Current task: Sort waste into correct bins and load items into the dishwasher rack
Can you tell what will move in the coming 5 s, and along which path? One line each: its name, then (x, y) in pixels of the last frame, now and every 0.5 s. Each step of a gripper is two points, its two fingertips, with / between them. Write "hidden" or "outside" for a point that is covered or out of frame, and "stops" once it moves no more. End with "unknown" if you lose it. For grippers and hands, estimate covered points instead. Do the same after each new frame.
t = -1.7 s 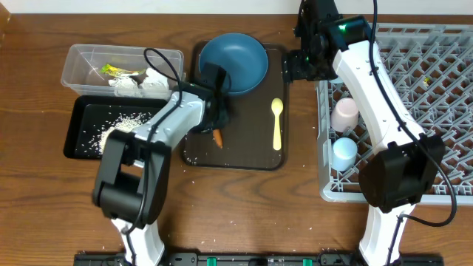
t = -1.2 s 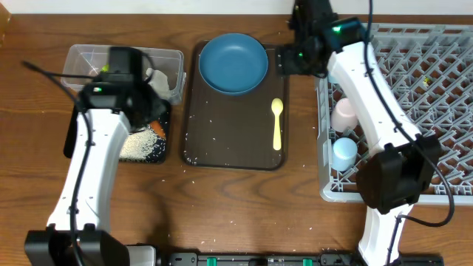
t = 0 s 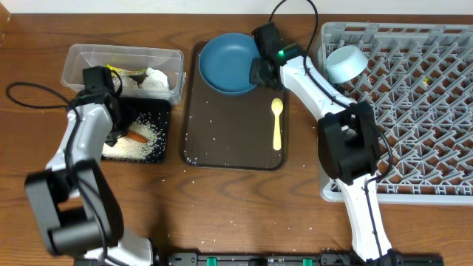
dark blue plate: (233, 64) (232, 73) (288, 35) (407, 41) (428, 34) (444, 43) (448, 51) (445, 58) (441, 66) (432, 69) hidden
robot's left gripper: (112, 134)/(127, 118) (92, 116)/(107, 96) (105, 119)/(120, 100) (155, 108)/(177, 95) (181, 110)/(211, 103) stops
robot's right gripper: (257, 77)/(269, 79) (265, 76)/(265, 76) (346, 33)/(346, 33) outside outside outside outside outside (430, 45)/(445, 33) (416, 40)/(457, 20) (352, 25)/(398, 9)

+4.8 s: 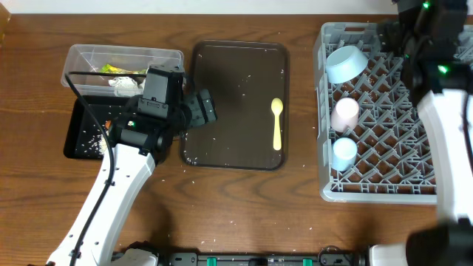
yellow spoon: (277, 123) (277, 123) (277, 123) (277, 123) (277, 123) (276, 123) (274, 114) (275, 113) (275, 111) (274, 109) (276, 106)
robot's right gripper: (385, 20)/(436, 2) (296, 51)/(327, 38) (263, 92)/(286, 91) (266, 108)/(287, 109) (265, 106)/(283, 107) (271, 108)/(279, 109) (274, 109)/(275, 110) (268, 97)/(283, 100) (275, 93)/(279, 94) (275, 92)/(275, 92) (277, 79)/(277, 79)

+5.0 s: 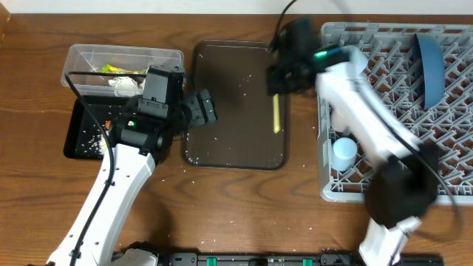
yellow spoon: (276, 106) (397, 119) (399, 129) (379, 142) (367, 146) stops
robot's left gripper: (179, 111)/(213, 102) (179, 111)/(213, 102) (179, 111)/(213, 102) (179, 111)/(213, 102) (179, 111)/(213, 102) (179, 111)/(213, 102) (179, 111)/(213, 102) (179, 111)/(213, 102) (179, 111)/(213, 102) (179, 111)/(213, 102) (173, 94)/(208, 89)
robot's right gripper: (277, 79)/(277, 79) (398, 91)/(398, 91) (394, 101)/(394, 101) (368, 106)/(400, 97) (357, 96)/(402, 80) (369, 149)/(425, 130) (375, 143)/(432, 136) (353, 148)/(397, 144) (347, 152)/(388, 148) stops

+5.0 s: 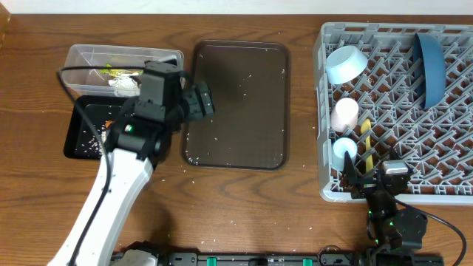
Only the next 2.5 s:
robot's left gripper: (173, 94)/(208, 89) (134, 121)/(172, 119) (132, 147)/(168, 144) (130, 153)/(165, 149) stops

